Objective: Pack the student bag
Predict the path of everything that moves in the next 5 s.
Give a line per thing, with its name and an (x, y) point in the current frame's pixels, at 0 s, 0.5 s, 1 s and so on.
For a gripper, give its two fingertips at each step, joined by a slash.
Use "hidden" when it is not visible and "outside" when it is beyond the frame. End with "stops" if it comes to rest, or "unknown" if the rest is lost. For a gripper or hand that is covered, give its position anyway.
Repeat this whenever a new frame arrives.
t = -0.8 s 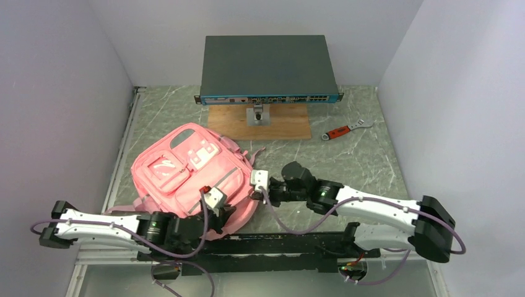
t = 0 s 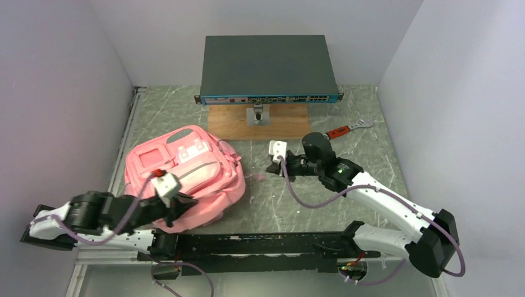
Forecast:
pink backpack: (185, 178) (179, 177) (185, 180) (199, 183) (210, 184) (207, 187) (203, 187) stops
robot's left gripper: (198, 200)/(198, 200) (180, 199)/(180, 199) (209, 209)/(209, 209) (242, 207)/(255, 230) (227, 177)/(247, 176) (216, 183)/(238, 176) (238, 194)/(263, 192) (228, 199)/(250, 200) (223, 200)/(245, 201) (223, 206)/(242, 209) (229, 218)/(242, 226)
robot's right gripper: (266, 172)/(266, 171) (244, 170)/(247, 163) (225, 174)/(231, 178) (244, 172)/(245, 172) (259, 174)/(260, 173) (242, 194)/(252, 187) (258, 216)/(269, 206) (254, 220)/(260, 217) (247, 222)/(251, 221) (244, 221)/(245, 221) (248, 218)/(248, 218)

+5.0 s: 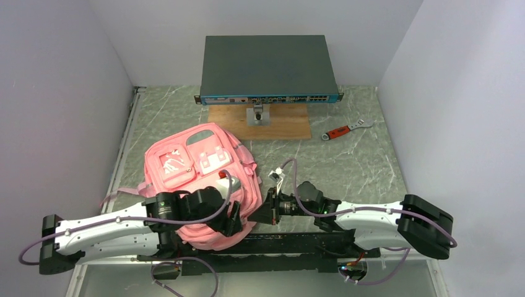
pink backpack: (203, 185) (204, 185) (203, 183) (201, 182) (207, 173) (228, 166) (255, 164) (267, 160) (265, 158) (263, 164) (248, 161)
robot's left gripper: (229, 219)/(242, 228) (235, 224)/(235, 224) (230, 222)/(230, 222) (220, 218)/(220, 218) (233, 196)/(233, 196) (236, 122)/(236, 122) (271, 110)/(271, 110) (293, 98)/(293, 98) (290, 105)/(290, 105) (268, 122)/(296, 131) (202, 131)/(229, 141)
robot's right gripper: (248, 218)/(248, 217) (256, 209)/(256, 209) (269, 175)/(270, 175) (252, 154)/(252, 154) (266, 157)/(281, 155) (282, 154)/(299, 153) (290, 153)/(307, 155) (290, 138)/(309, 139) (282, 137)/(301, 133) (279, 148)/(296, 140) (275, 146)/(291, 140)

